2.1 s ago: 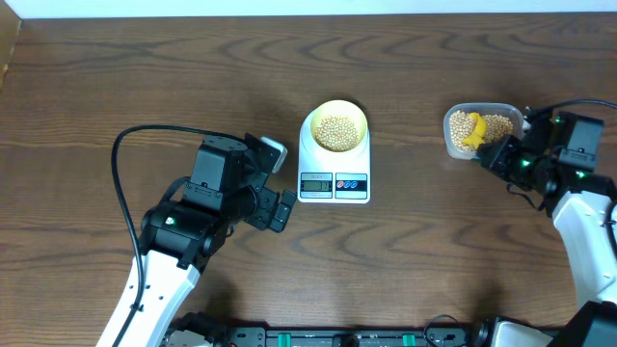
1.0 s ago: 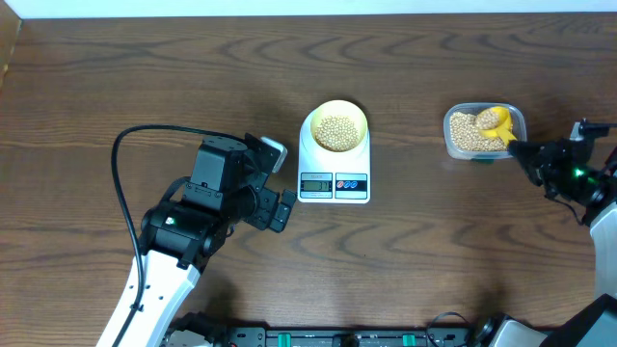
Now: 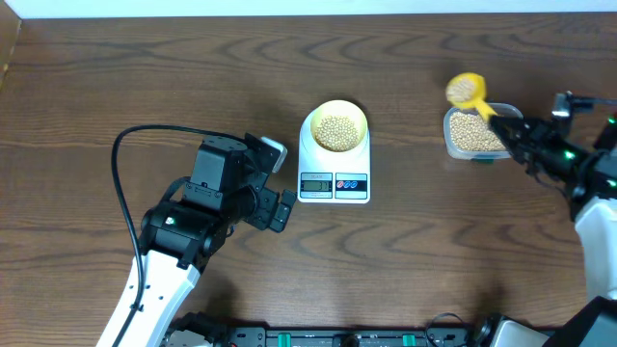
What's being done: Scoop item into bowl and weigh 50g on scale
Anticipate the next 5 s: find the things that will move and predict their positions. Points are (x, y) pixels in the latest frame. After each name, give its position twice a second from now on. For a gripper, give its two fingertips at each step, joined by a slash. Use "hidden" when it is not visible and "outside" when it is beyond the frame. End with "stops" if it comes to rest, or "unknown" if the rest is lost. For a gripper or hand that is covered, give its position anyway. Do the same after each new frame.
yellow measuring scoop: (473, 97) (406, 85) (372, 94) (358, 104) (355, 109) (355, 110) stops
robot's right gripper: (487, 118)/(487, 118) (421, 106)/(421, 106) (385, 115)/(385, 115) (376, 123)/(376, 123) (368, 132)/(368, 132) stops

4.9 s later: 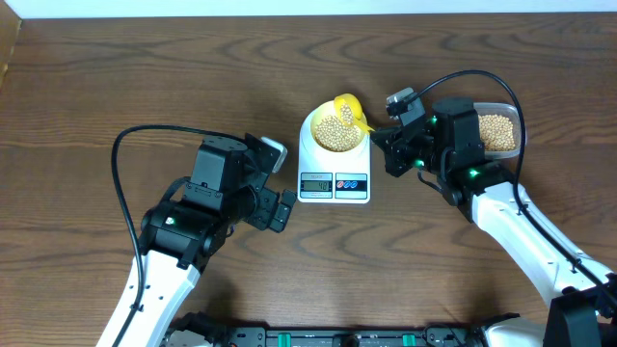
yellow measuring scoop: (354, 115) (356, 117) (356, 118) (353, 118) (352, 116) (351, 113) (353, 110) (367, 93) (416, 93) (469, 118) (493, 131)
robot's right gripper: (372, 134)/(372, 134) (372, 137)/(372, 137) (376, 136)/(376, 136) (371, 138)/(371, 138) (371, 135)/(371, 135) (370, 132)/(370, 132) (370, 132)/(370, 132) (378, 113)/(378, 113) (426, 112)/(426, 112) (476, 136)/(476, 136) (496, 150)/(496, 150)

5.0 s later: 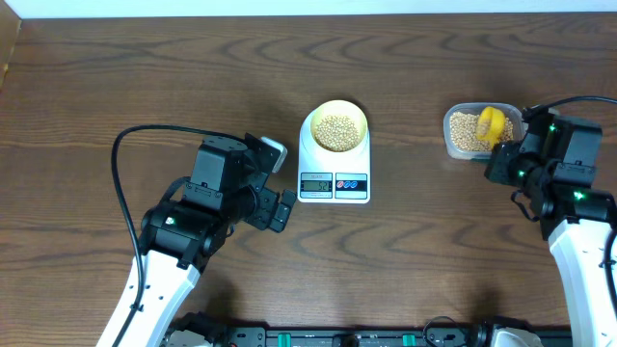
yellow measuring scoop: (493, 131) (498, 124) (470, 82) (406, 87) (334, 104) (345, 115) (343, 120) (338, 125) (337, 127) (337, 125) (343, 123)
robot's right gripper: (496, 150)/(496, 150) (497, 143)/(497, 143) (474, 115)/(474, 115) (392, 90)/(392, 90) (353, 124)/(353, 124) (362, 133)/(362, 133) (358, 139)/(358, 139) (356, 149)/(356, 149) (356, 150)/(356, 150) (349, 149)/(349, 149) (362, 142)/(362, 142)

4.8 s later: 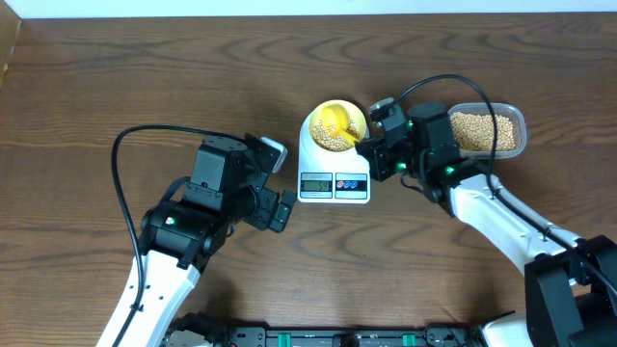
yellow measuring scoop: (339, 124) (349, 121) (414, 106) (482, 111) (513, 129) (517, 125) (502, 131) (491, 136) (494, 137) stops
robot's right gripper: (357, 145)/(357, 145) (369, 139)/(369, 139) (409, 121)/(409, 121) (495, 135)/(495, 135) (519, 152)/(519, 152) (519, 147)/(519, 147) (502, 145)/(502, 145) (493, 145)/(493, 145) (491, 149)/(501, 157) (505, 154)/(542, 185) (532, 152)/(574, 187)

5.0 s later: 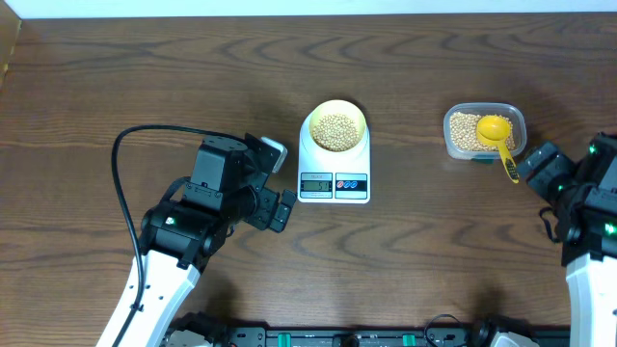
robot's right gripper: (532, 152)/(574, 187) (522, 184)/(565, 220) (538, 113)/(561, 152) (533, 172)/(556, 216) (547, 177)/(572, 214) (520, 164)/(531, 183) (520, 161)/(530, 178) (515, 157)/(528, 173) (507, 160)/(519, 177) (506, 158)/(513, 168) (507, 160)/(509, 165)

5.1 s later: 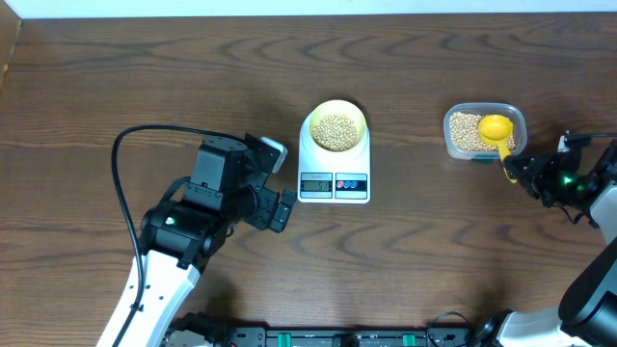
yellow measuring scoop: (498, 139) (498, 137) (497, 134) (491, 108) (444, 59) (386, 61) (364, 78) (351, 94) (352, 109) (349, 117) (344, 119)
robot's right gripper: (507, 160)/(509, 164) (504, 157)/(505, 159) (502, 153)/(502, 153) (507, 135)/(507, 135) (447, 91)/(447, 91) (395, 86)/(395, 86) (374, 91)/(374, 91) (363, 112)/(363, 112) (366, 125)/(366, 125) (365, 130)/(365, 130) (366, 130)/(366, 130)

